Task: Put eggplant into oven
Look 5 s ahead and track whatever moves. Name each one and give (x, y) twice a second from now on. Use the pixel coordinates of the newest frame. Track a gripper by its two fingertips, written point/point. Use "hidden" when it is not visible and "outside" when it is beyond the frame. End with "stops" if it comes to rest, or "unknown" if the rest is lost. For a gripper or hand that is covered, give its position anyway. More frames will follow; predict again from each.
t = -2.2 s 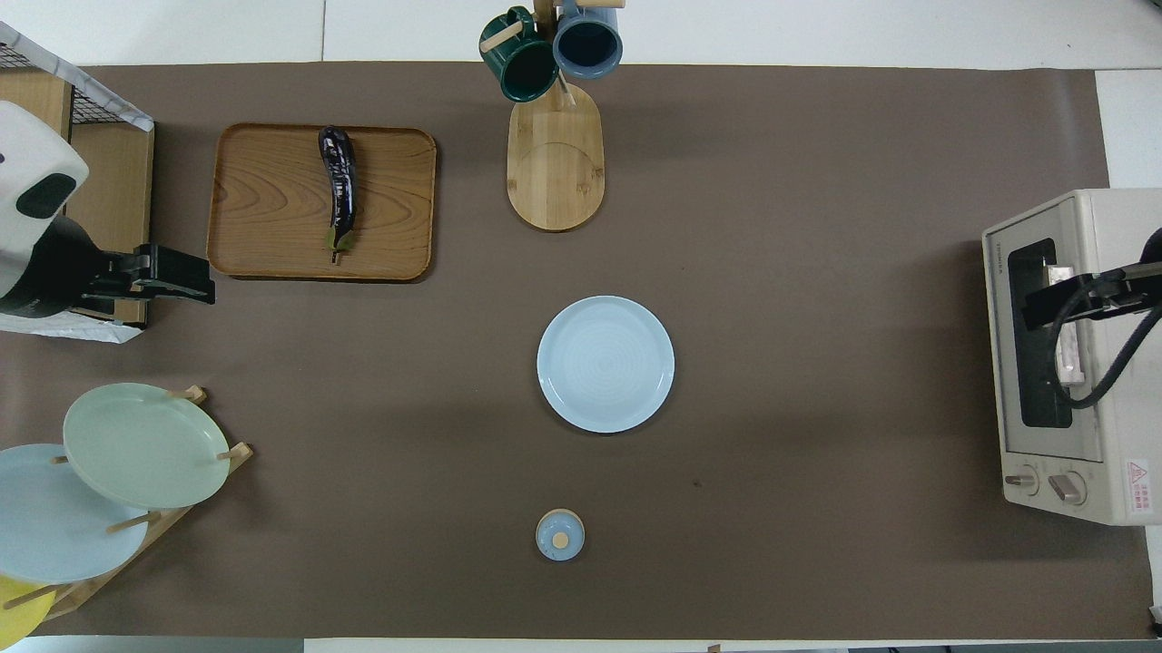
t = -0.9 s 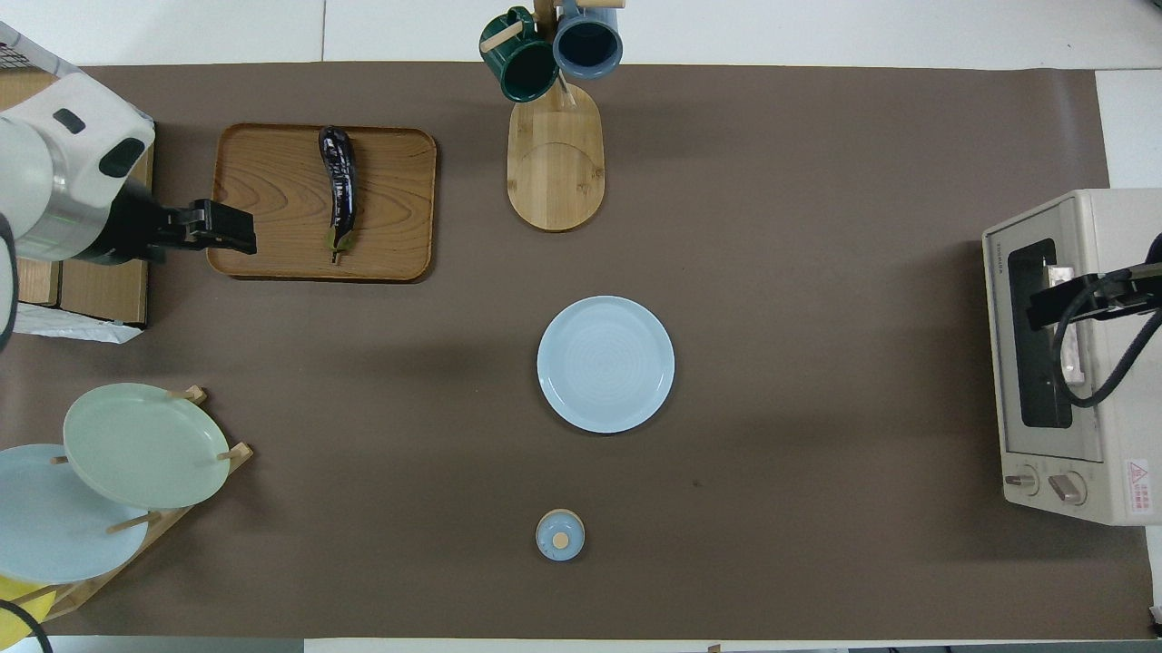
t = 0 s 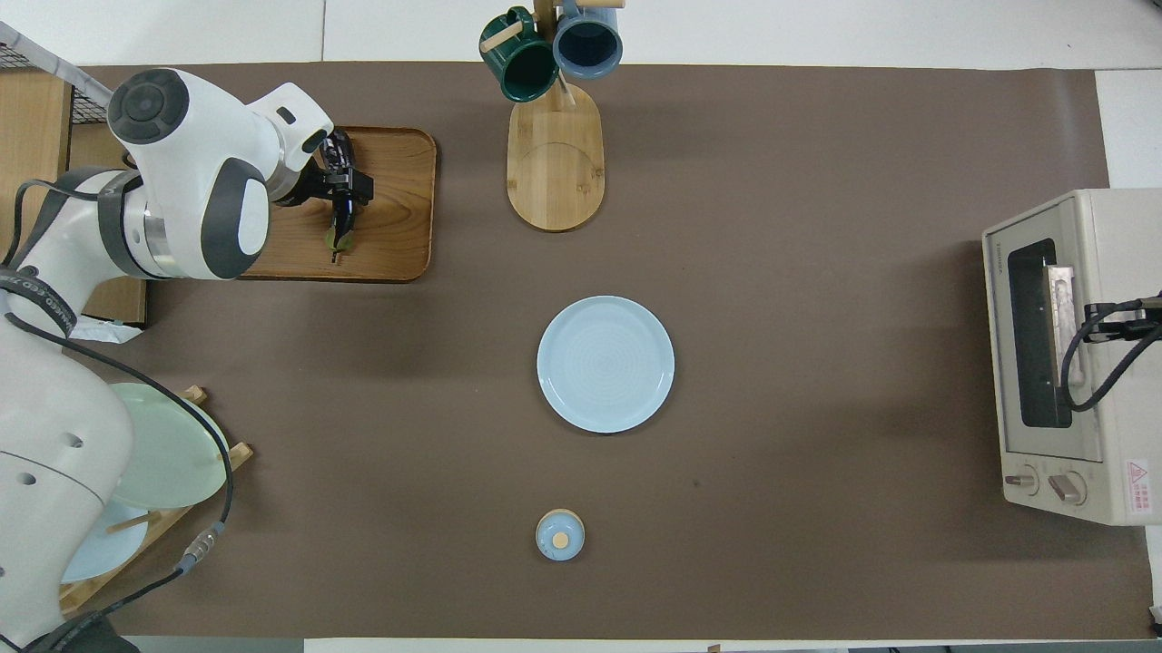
dark purple eggplant: (340, 192) (340, 192) (340, 192) (340, 189) (341, 186) (372, 213) (476, 283) (579, 349) (595, 363) stops
toaster oven glass door: (1040, 332) (1040, 332) (1040, 332) (1005, 334) (970, 336) (948, 339) stops
robot's left gripper: (359, 193)/(297, 194) (360, 187)/(299, 187) (365, 183)/(312, 181) (372, 186)/(321, 184) (358, 185)/(337, 185) (351, 194)/(326, 196) (498, 284)/(471, 287) (602, 343)/(577, 345) (617, 366)/(594, 367) (619, 360)/(582, 362) (584, 310)/(515, 320)
robot's right gripper: (1091, 331)/(1090, 331) (1075, 325)/(1074, 325) (1071, 326)/(1070, 326) (1009, 323)/(1008, 323) (915, 314)/(914, 314) (881, 321)/(880, 321) (865, 325)/(864, 325) (867, 321)/(867, 321) (873, 311)/(873, 312) (860, 309)/(855, 309) (873, 311)/(826, 311)

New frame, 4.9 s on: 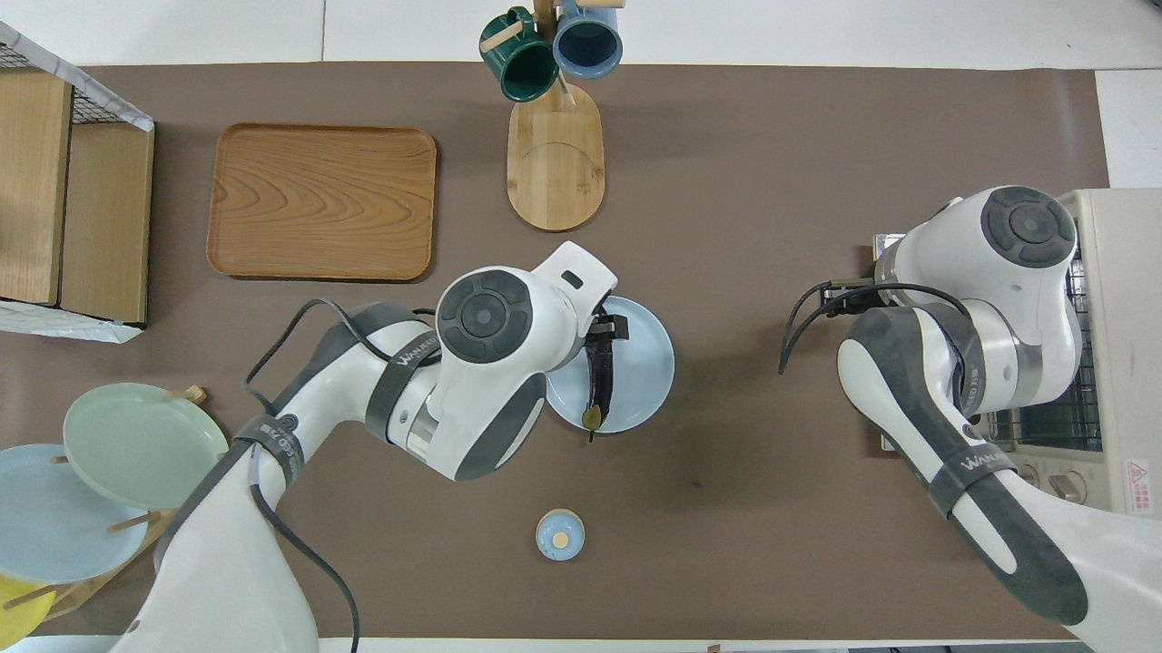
dark purple eggplant: (596, 365) (596, 365) hidden (596, 365) (598, 367) (627, 360) hidden hidden hidden hidden (1022, 332)
light blue plate: (605, 363) (605, 363) (605, 363) (605, 363) (606, 366) (630, 361) hidden hidden (1024, 337) stops
robot's left gripper: (603, 328)/(537, 336) (496, 255)/(424, 270) (317, 225)/(237, 231) (238, 253)/(150, 256) (227, 273)/(136, 276) (201, 281)/(104, 284) (194, 293)/(97, 297) (199, 296)/(102, 299) stops
robot's right gripper: (867, 309)/(830, 309) (827, 302)/(760, 307) (647, 325)/(574, 326) (563, 343)/(501, 343) (562, 368)/(528, 369) (562, 370)/(560, 370) (681, 314)/(679, 315) (871, 347)/(869, 348) (960, 363)/(958, 363) (976, 363)/(974, 364) (963, 346)/(926, 360)

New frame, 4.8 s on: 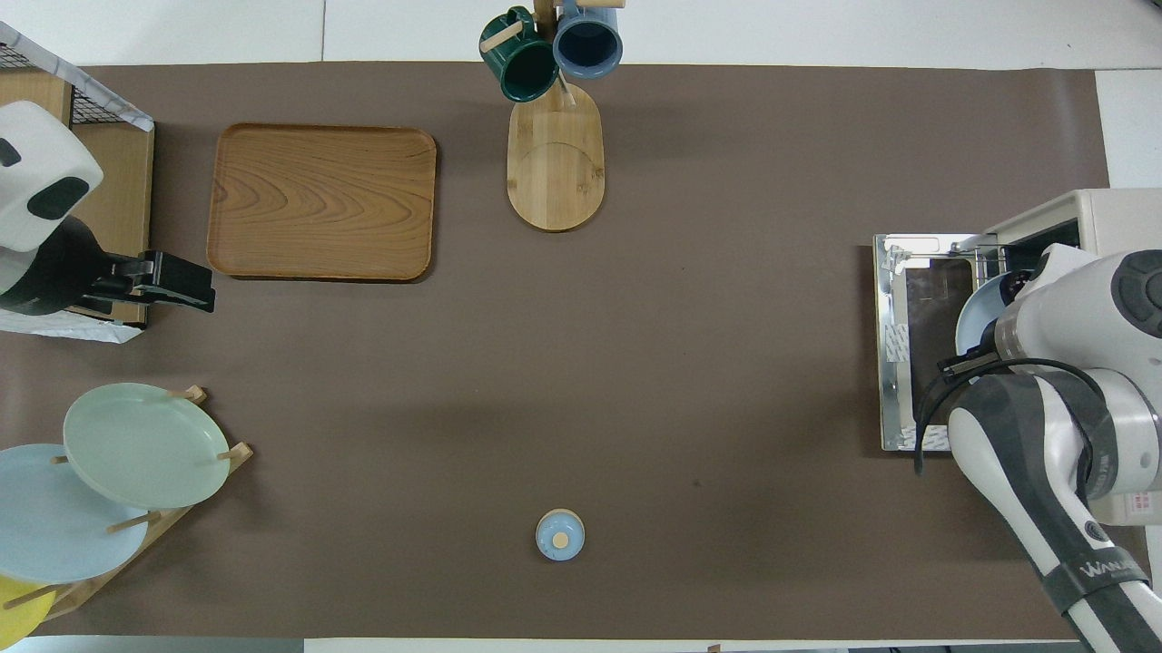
dark purple eggplant: (1022, 332) hidden hidden (1048, 348) (1048, 348) hidden hidden hidden hidden hidden hidden
light blue plate: (1017, 337) hidden (1048, 341) (1048, 341) (1048, 341) hidden (1048, 341) stops
toaster oven glass door: (941, 341) (941, 341) (941, 341) (941, 341) (944, 339) (1013, 334) (1040, 332) stops
robot's right gripper: (980, 360)/(959, 367) (906, 335)/(895, 338) (856, 350)/(855, 351) (867, 350)/(867, 350) (874, 349)/(874, 349) (996, 338)/(995, 338) (1074, 347)/(1072, 348) (1088, 315)/(1045, 328) (1113, 307)/(1022, 334) (1115, 316)/(1022, 333) (1125, 318)/(1030, 332)

